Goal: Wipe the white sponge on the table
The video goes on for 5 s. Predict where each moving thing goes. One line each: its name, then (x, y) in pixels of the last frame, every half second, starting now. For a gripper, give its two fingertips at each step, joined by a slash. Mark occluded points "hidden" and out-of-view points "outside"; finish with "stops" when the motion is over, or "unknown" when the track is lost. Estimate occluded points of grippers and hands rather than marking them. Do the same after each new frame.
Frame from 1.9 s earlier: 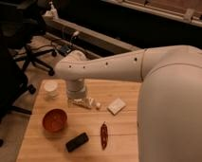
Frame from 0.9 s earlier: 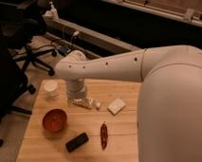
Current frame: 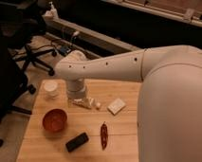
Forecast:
robot's right gripper: (71, 106)/(91, 104) (87, 99)/(105, 98) (105, 98)/(123, 100) (115, 100)/(131, 105) (116, 99)/(132, 103) (112, 101)/(128, 104) (104, 104)/(120, 105) (106, 106)/(113, 106) (109, 104)/(115, 104) (102, 105)/(119, 105) (100, 106)/(120, 106)

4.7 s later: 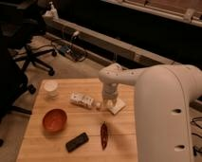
white sponge: (116, 107) (116, 107) (116, 107) (115, 106) (114, 106) (114, 105) (115, 101) (115, 96) (117, 92) (125, 94) (130, 99)
robot's right gripper: (100, 105)/(120, 105) (101, 107)/(120, 107) (102, 107)/(121, 107) (110, 108)/(116, 108) (110, 108)/(116, 108) (110, 107)/(115, 107) (110, 104)/(115, 104) (110, 98)/(114, 98) (112, 94)/(116, 93) (132, 100)/(137, 100) (142, 106)/(147, 106)

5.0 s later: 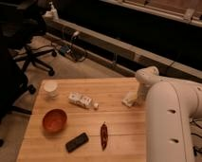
white sponge: (130, 99) (126, 113) (117, 118) (112, 114) (107, 102) (107, 92) (112, 88) hidden (143, 102) (135, 114) (116, 119)
robot's right gripper: (142, 106)/(147, 106) (129, 115)/(134, 113) (118, 119)/(123, 117) (112, 115)/(117, 113) (108, 103)/(112, 101) (106, 93)/(110, 91) (117, 90)/(121, 88) (137, 95)/(142, 94) (143, 107)/(148, 106) (133, 120)/(138, 118) (115, 124)/(119, 120)

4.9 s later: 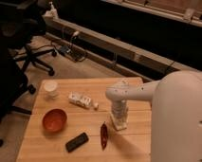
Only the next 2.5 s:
white sponge: (118, 122) (105, 111) (103, 97) (111, 89) hidden (142, 98)
robot's right gripper: (119, 125)/(123, 121) (105, 112)/(109, 109) (103, 98)/(107, 96) (113, 93)/(118, 91) (130, 95)/(134, 94) (142, 104)/(147, 103)

